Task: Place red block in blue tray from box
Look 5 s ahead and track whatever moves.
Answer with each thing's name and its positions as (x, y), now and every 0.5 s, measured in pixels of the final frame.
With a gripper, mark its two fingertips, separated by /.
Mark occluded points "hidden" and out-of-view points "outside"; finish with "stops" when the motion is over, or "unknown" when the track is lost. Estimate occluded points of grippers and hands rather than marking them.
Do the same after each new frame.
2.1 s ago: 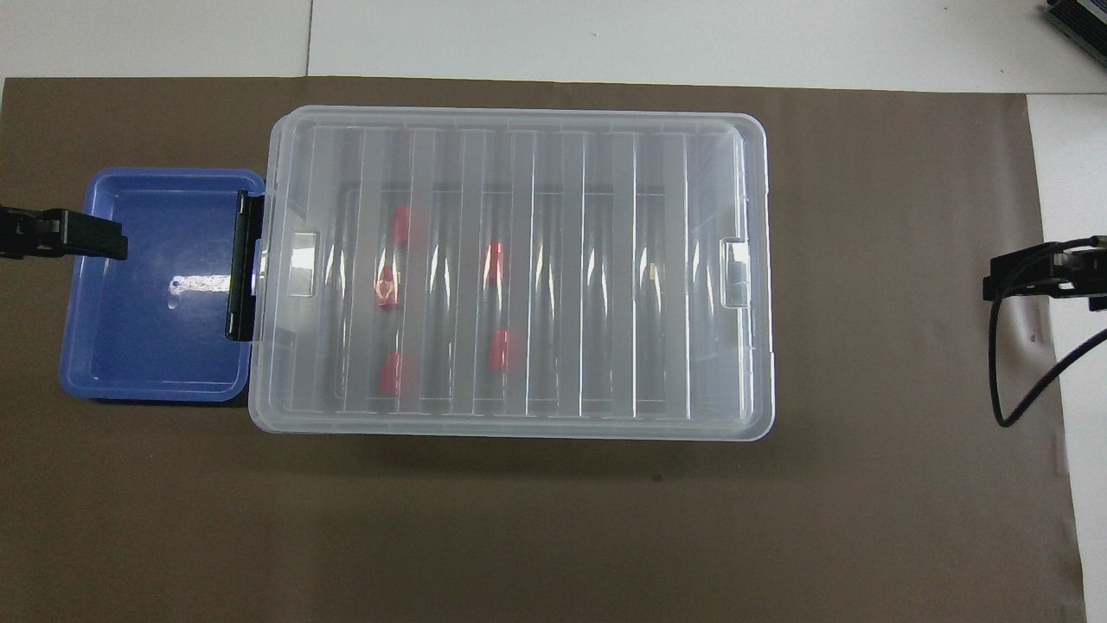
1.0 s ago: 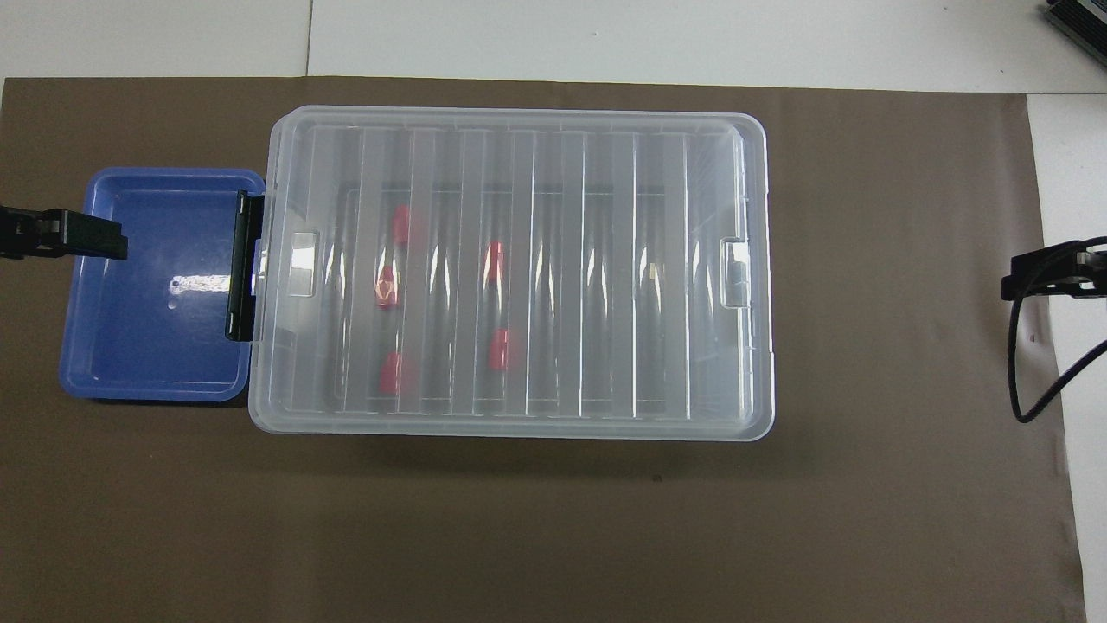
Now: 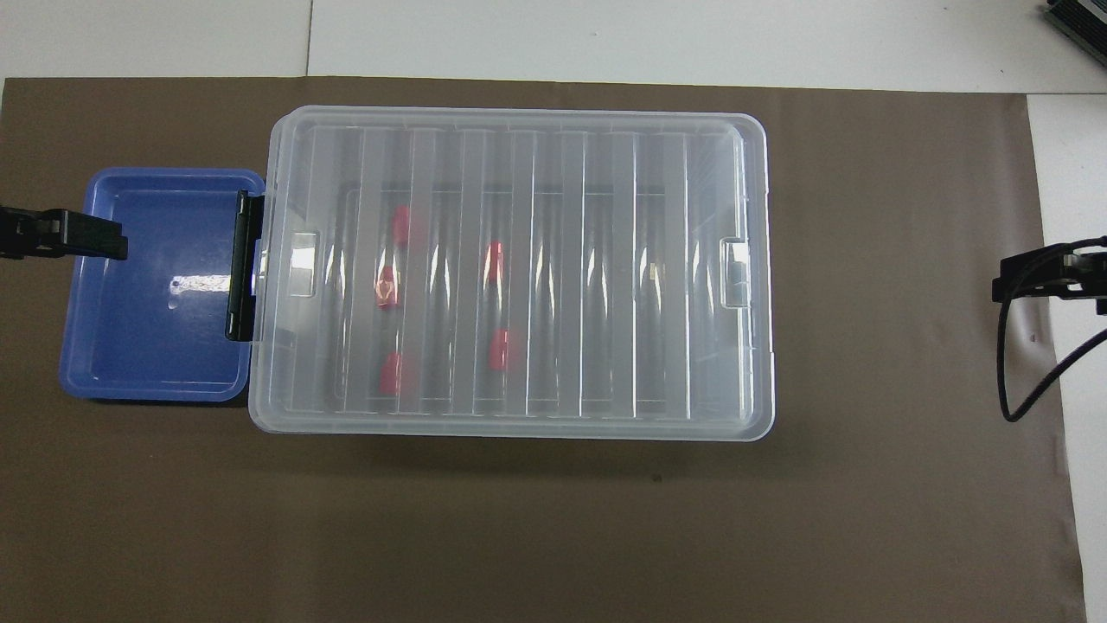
clear plastic box lid: (514, 272) (514, 272) (514, 272) (514, 272) (514, 272) (514, 272) (514, 272) (514, 272) (514, 272) (550, 272) (596, 272)
robot's left gripper: (113, 245)/(16, 246) (113, 245)/(16, 246) (113, 245)/(16, 246) (113, 245)/(16, 246) (113, 245)/(16, 246) (113, 245)/(16, 246) (113, 245)/(16, 246) (115, 245)/(17, 245) (122, 245)/(25, 244) (148, 246)/(51, 243) (172, 236)/(82, 246)
robot's right gripper: (1096, 304)/(999, 292) (1092, 311)/(995, 300) (1080, 312)/(983, 302) (1079, 326)/(982, 316) (1073, 312)/(977, 303) (982, 294)/(897, 285) (834, 270)/(759, 264) (805, 270)/(735, 264) (815, 268)/(745, 263) (853, 261)/(782, 254) (894, 259)/(823, 248)

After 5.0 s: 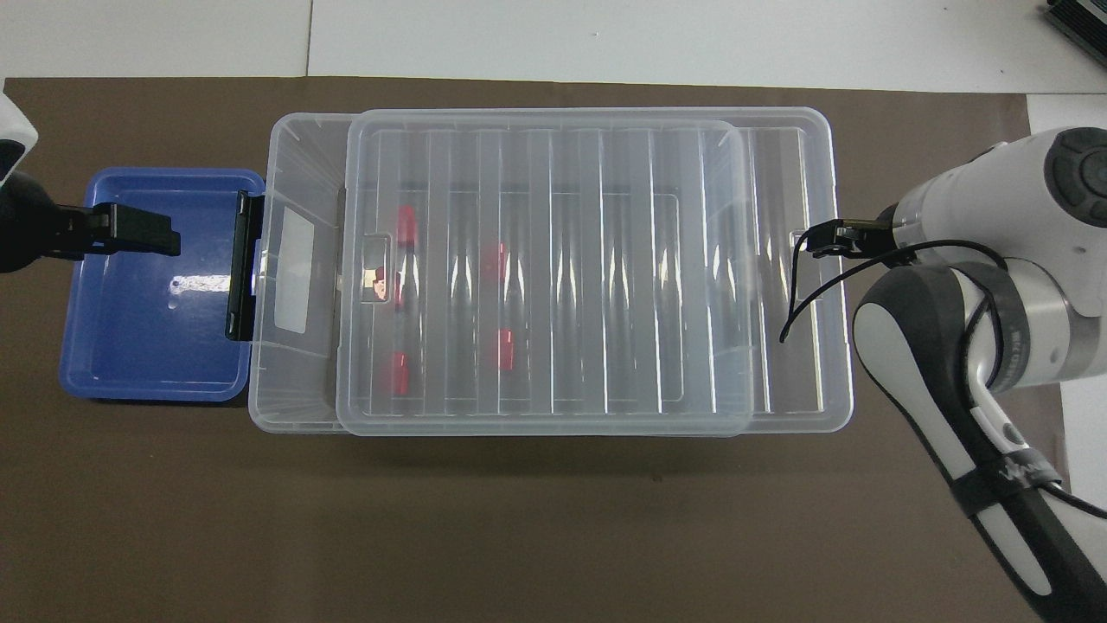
clear plastic box lid: (593, 272) (629, 270) (657, 268) stops
red block: (387, 287) (387, 287) (387, 287) (387, 287) (387, 287) (387, 287) (389, 287) (387, 287) (370, 266) (332, 240) (241, 226)
robot's left gripper: (169, 239)/(79, 247) (255, 210)/(169, 236) (354, 204)/(275, 222) (375, 195)/(304, 209) (392, 228)/(329, 238) (402, 257)/(342, 266) (411, 273)/(360, 281) (397, 278)/(376, 281) (381, 253)/(358, 258) (344, 222)/(319, 230) (253, 211)/(223, 217)
robot's right gripper: (892, 259)/(820, 249) (927, 258)/(853, 247) (959, 260)/(883, 249) (968, 263)/(891, 251) (998, 268)/(915, 252) (1045, 291)/(954, 268) stops

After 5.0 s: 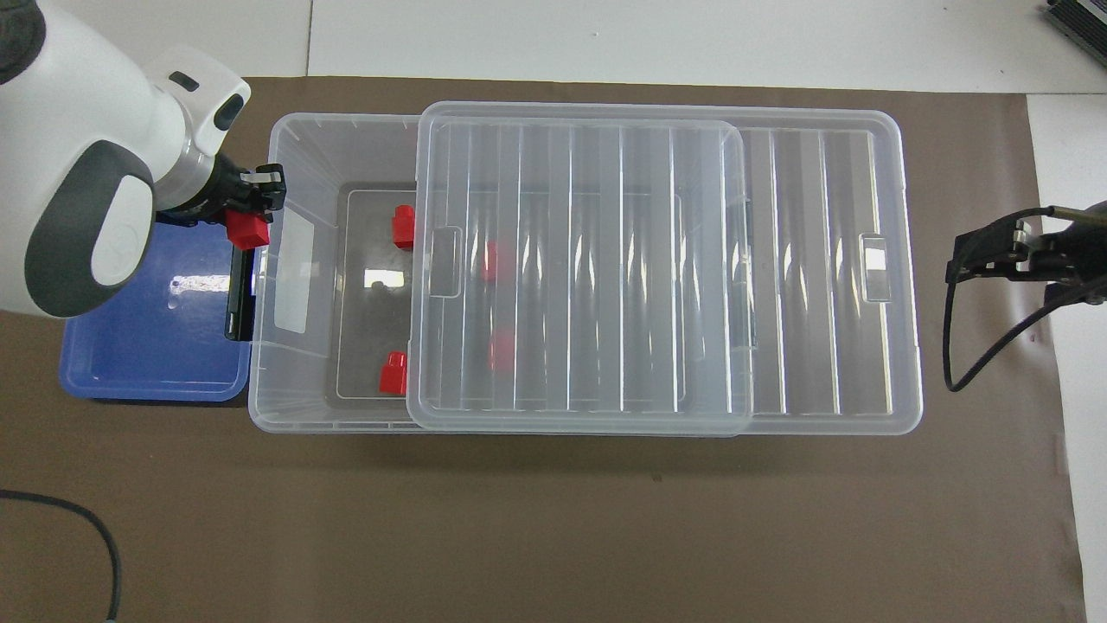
clear plastic box lid: (664, 268) (664, 268) (664, 268) (664, 268) (664, 268) (659, 269) (642, 271) (599, 272) (547, 272) (524, 272) (516, 272)
red block: (247, 227) (152, 223) (135, 228) (159, 248) (164, 263) (168, 272) stops
robot's left gripper: (262, 211)/(233, 217) (138, 200)/(108, 198) (121, 211)/(93, 209) (177, 241)/(154, 241) (179, 259)/(157, 260) (191, 261)/(142, 262) (157, 216)/(87, 215) (122, 211)/(38, 204) (103, 230)/(13, 220) (106, 260)/(8, 243) (126, 272)/(29, 253)
robot's right gripper: (1045, 295)/(953, 273) (1045, 296)/(953, 273) (1037, 273)/(955, 254) (1006, 231)/(963, 225) (949, 181)/(948, 181) (908, 182)/(907, 182) (883, 186)/(883, 186) (842, 187)/(842, 187) (793, 192)/(793, 192) (773, 196)/(773, 196) (768, 198)/(768, 198)

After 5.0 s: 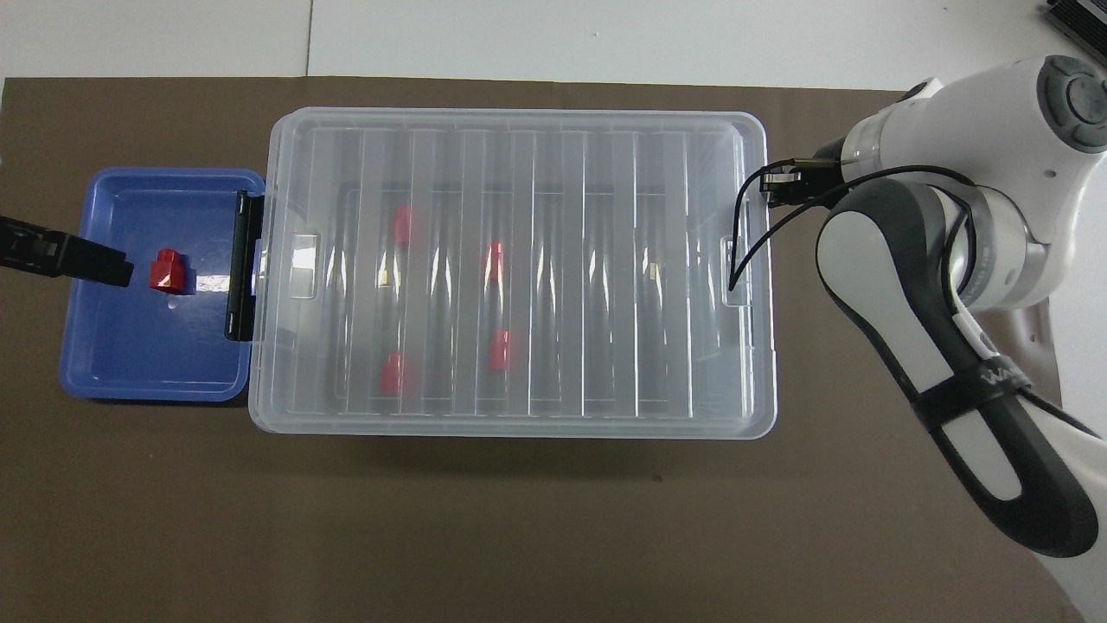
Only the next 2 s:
robot's right gripper: (769, 198)/(769, 198) (851, 204)/(834, 204) (1009, 266)/(920, 259) (1049, 306)/(954, 290) (1053, 307)/(958, 292)

